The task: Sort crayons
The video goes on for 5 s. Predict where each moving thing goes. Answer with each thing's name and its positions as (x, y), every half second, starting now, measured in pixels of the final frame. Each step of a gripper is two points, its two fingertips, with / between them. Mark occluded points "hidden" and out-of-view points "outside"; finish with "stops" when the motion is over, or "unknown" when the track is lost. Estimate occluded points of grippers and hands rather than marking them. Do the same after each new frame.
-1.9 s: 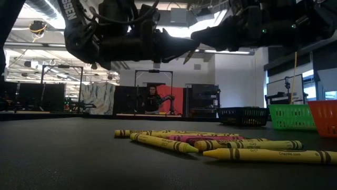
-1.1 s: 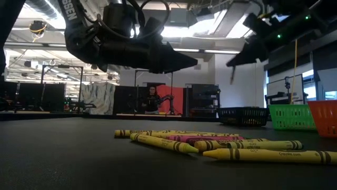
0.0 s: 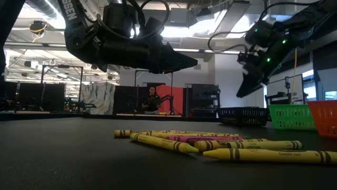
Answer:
yellow-wrapped orange crayon: (146, 134) (146, 134) (146, 134) (146, 134) (146, 133) (149, 122) (170, 73) (194, 31) (212, 24) (221, 24) (227, 43)
left gripper: (197, 63)/(195, 61) (195, 76)/(194, 74) (170, 104)/(173, 99) (145, 125)/(147, 121) (130, 138)/(132, 134) (134, 128)/(137, 125) (158, 80)/(160, 77) (185, 42)/(187, 39) (205, 37)/(205, 34) (215, 38)/(214, 34) (214, 53)/(213, 50)
right gripper: (240, 97)/(236, 95) (240, 81)/(237, 77) (245, 79)/(242, 74) (259, 81)/(251, 74) (268, 83)/(254, 74) (266, 83)/(248, 74) (246, 73)/(238, 67) (229, 50)/(235, 41) (219, 32)/(220, 29) (212, 27)/(208, 29) (219, 48)/(217, 48)

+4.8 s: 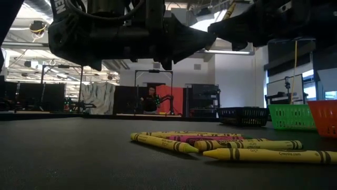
yellow-wrapped orange crayon: (221, 25) (234, 64) (244, 97) hidden hidden hidden hidden hidden hidden hidden hidden
left gripper: (215, 40)/(214, 35) (212, 69)/(212, 66) (212, 73)/(212, 70) (213, 84)/(213, 80) (206, 106)/(208, 102) (193, 125)/(197, 121) (189, 131)/(193, 126) stops
right gripper: (211, 29)/(208, 30) (228, 71)/(226, 68) (242, 103)/(239, 101) (241, 94)/(237, 92) (249, 77)/(243, 71) (250, 94)/(237, 89) (237, 117)/(222, 116) (229, 131)/(216, 128) (225, 123)/(214, 119) (226, 132)/(213, 128) (226, 132)/(214, 127)

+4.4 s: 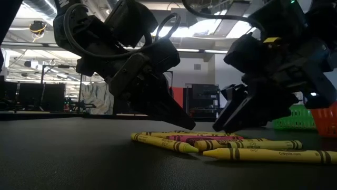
yellow-green crayon: (207, 134) (207, 134) (206, 134) (205, 134) (205, 134) (202, 126) (198, 96) (191, 54) (184, 11) hidden hidden
left gripper: (191, 130)/(195, 125) (191, 130)/(195, 125) (191, 130)/(195, 125) (190, 130)/(194, 124) (187, 132)/(191, 127) (187, 128)/(190, 125) (186, 102)/(189, 98) (181, 61)/(183, 58) (175, 21)/(176, 17) (175, 30)/(177, 25) (175, 40)/(177, 33)
right gripper: (226, 132)/(213, 128) (226, 132)/(214, 127) (226, 132)/(215, 126) (227, 128)/(216, 122) (228, 117)/(218, 113) (227, 113)/(217, 109) (217, 88)/(209, 86) (200, 47)/(193, 44) (182, 5)/(177, 2) outside outside

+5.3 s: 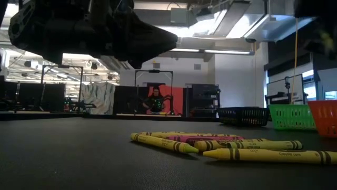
yellow crayon: (203, 136) (203, 136) (203, 136) (203, 136) (203, 136) (203, 136) (203, 134) (204, 134) (210, 122) (224, 96) (239, 84)
left gripper: (175, 46)/(177, 37) (175, 48)/(177, 39) (175, 50)/(177, 41) (177, 71)/(181, 63) (177, 69)/(179, 60) stops
right gripper: outside outside outside (274, 50)/(276, 32) (225, 99)/(221, 95) (211, 128)/(203, 122) (213, 132)/(205, 128) (214, 136)/(207, 132) (217, 124)/(213, 121) (229, 98)/(226, 95) (241, 86)/(239, 84)

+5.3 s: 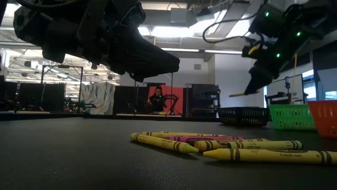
yellow crayon: (190, 135) (190, 135) (190, 135) (190, 135) (190, 135) (190, 135) (191, 135) (195, 132) (216, 114) (229, 91) (244, 104)
golden yellow crayon: (176, 136) (176, 136) (176, 136) (176, 136) (176, 136) (178, 135) (182, 131) (183, 131) (171, 133) (150, 135) (152, 135)
right gripper: (247, 95)/(244, 93) (247, 101)/(244, 100) (237, 93)/(234, 90) (227, 86)/(225, 82) (217, 102)/(211, 99) (208, 130)/(197, 127) (209, 136)/(200, 131) (211, 134)/(206, 131) (229, 117)/(226, 114) (237, 92)/(234, 89) (249, 105)/(246, 104)

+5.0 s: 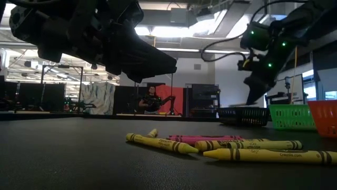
golden yellow crayon: (152, 135) (152, 135) (152, 135) (152, 135) (138, 134) (133, 134) (133, 134) (133, 134) (140, 119) (162, 82) (184, 45)
left gripper: (175, 71)/(176, 61) (166, 91)/(168, 83) (154, 111)/(165, 104) (154, 109)/(175, 95) (147, 130)/(162, 128) (136, 132)/(147, 128) (126, 132)/(135, 124) (124, 138)/(133, 132) (133, 123)/(138, 118) (159, 86)/(162, 82) (184, 49)/(185, 45)
right gripper: (249, 105)/(246, 104) (226, 90)/(223, 88) (228, 79)/(224, 74) (243, 101)/(225, 101) (243, 101)/(225, 101) (240, 103)/(223, 103) (238, 106)/(222, 106) (239, 106)/(222, 106) (233, 93)/(218, 95) (218, 60)/(206, 67) (202, 28)/(194, 40)

